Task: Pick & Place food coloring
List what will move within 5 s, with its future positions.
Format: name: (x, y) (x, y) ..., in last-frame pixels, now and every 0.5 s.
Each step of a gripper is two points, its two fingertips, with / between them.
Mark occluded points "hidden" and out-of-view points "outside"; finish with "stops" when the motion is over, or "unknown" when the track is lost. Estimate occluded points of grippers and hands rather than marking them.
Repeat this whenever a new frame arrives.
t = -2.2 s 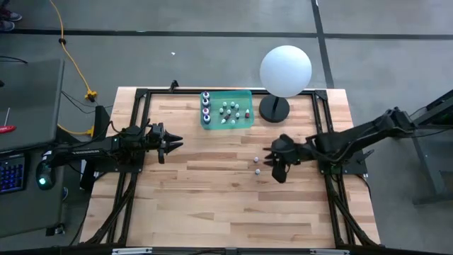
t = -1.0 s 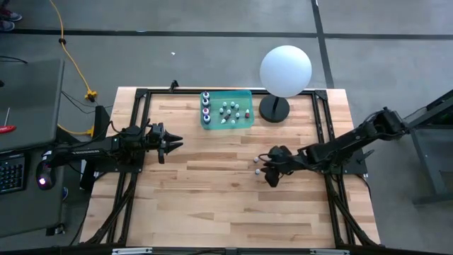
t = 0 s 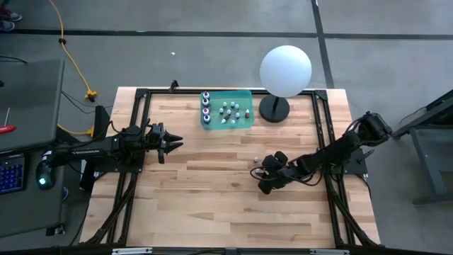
small food coloring bottle: (257, 171) (257, 171) (257, 171) (257, 171) (257, 171) (257, 171) (257, 171) (256, 175) (256, 176) (252, 173) (243, 154)
robot's right gripper: (255, 174)/(258, 169) (255, 174)/(258, 170) (255, 174)/(258, 169) (254, 173)/(256, 169) (254, 173)/(255, 171) (254, 173)/(255, 171) (254, 173)/(254, 172) (253, 173)/(253, 173) (253, 173)/(253, 173) (250, 171)/(250, 171) (239, 154)/(240, 154)

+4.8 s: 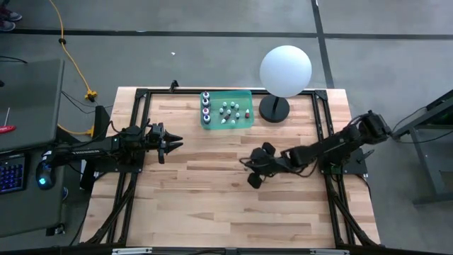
small food coloring bottle: (248, 168) (239, 141) hidden hidden hidden hidden hidden hidden hidden hidden hidden
robot's right gripper: (245, 165)/(245, 165) (237, 129)/(237, 129) (235, 118)/(235, 117) (237, 111)/(237, 111) (239, 113)/(239, 113) (242, 117)/(242, 117) (242, 118)/(242, 118) (240, 122)/(240, 122) (240, 122)/(241, 122) (237, 122)/(240, 121) (234, 115)/(237, 113)

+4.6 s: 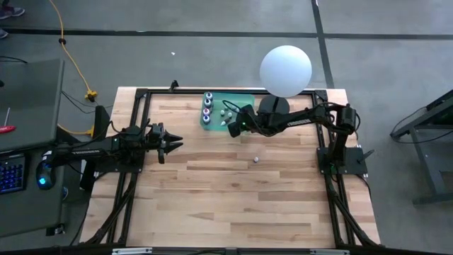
robot's right gripper: (236, 122)/(239, 120) (232, 114)/(235, 112) (231, 147)/(232, 143) (263, 166)/(264, 161) (266, 173)/(268, 169) (265, 170)/(267, 165) (257, 166)/(260, 159) (253, 163)/(256, 156) (253, 162)/(256, 156) (253, 162)/(255, 159) (253, 161)/(253, 160)

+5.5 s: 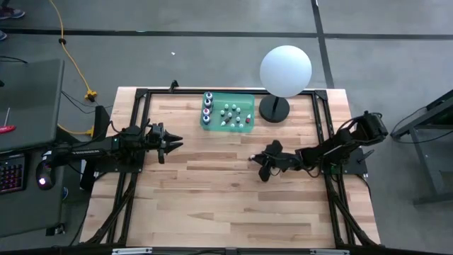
small food coloring bottle: (252, 157) (236, 143) hidden hidden hidden hidden hidden hidden hidden hidden hidden
robot's right gripper: (251, 159)/(252, 158) (236, 145)/(237, 143) (226, 106)/(226, 105) (215, 114)/(216, 113) (218, 118)/(219, 118) (218, 117)/(219, 116) (218, 118)/(219, 118) (218, 118)/(220, 118) (218, 119)/(221, 117) (217, 114)/(220, 113) (214, 111)/(216, 108)

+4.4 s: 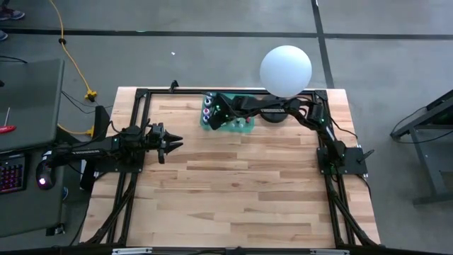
robot's right gripper: (218, 117)/(220, 115) (215, 111)/(217, 109) (218, 117)/(219, 113) (252, 104)/(252, 103) (290, 95)/(290, 95) (312, 105)/(312, 105) (297, 122)/(297, 122) (294, 131)/(294, 131) (283, 145)/(283, 145) (281, 146)/(281, 146) (280, 152)/(280, 152)

